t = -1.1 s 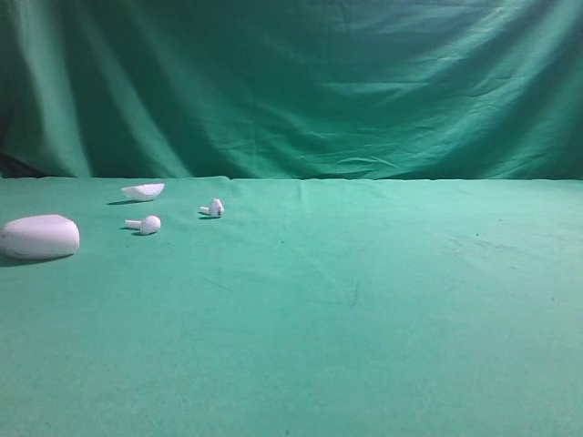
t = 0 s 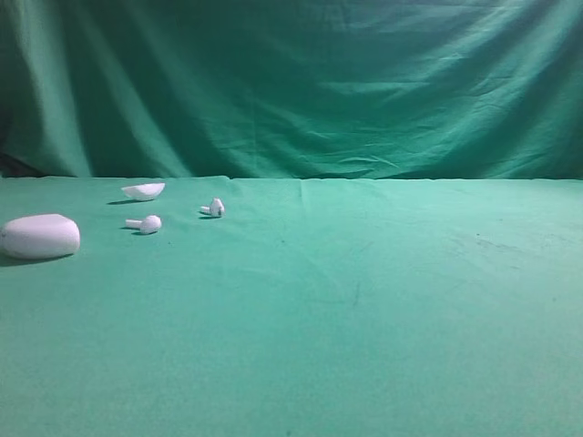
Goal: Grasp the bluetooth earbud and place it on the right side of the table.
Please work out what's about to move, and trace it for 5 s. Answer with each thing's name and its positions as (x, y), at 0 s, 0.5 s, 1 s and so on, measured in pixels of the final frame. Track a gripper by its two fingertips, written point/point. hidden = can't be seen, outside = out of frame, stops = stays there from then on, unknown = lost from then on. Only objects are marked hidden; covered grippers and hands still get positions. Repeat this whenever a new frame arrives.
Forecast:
white bluetooth earbud: (213, 208) (213, 208) (213, 208) (213, 208) (213, 208) (213, 208) (219, 196) (262, 71) hidden hidden (574, 231)
black robot gripper: outside outside outside outside (190, 185)/(239, 180) (194, 209)/(233, 205) (209, 204)/(232, 201) (256, 75)/(274, 73) outside outside (573, 239)/(581, 236)

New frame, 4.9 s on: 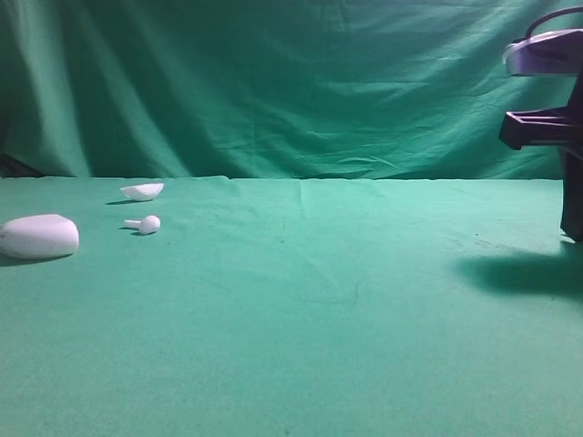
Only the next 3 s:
black robot gripper: (578, 241)/(581, 239) (551, 225)/(581, 220) outside outside outside outside outside

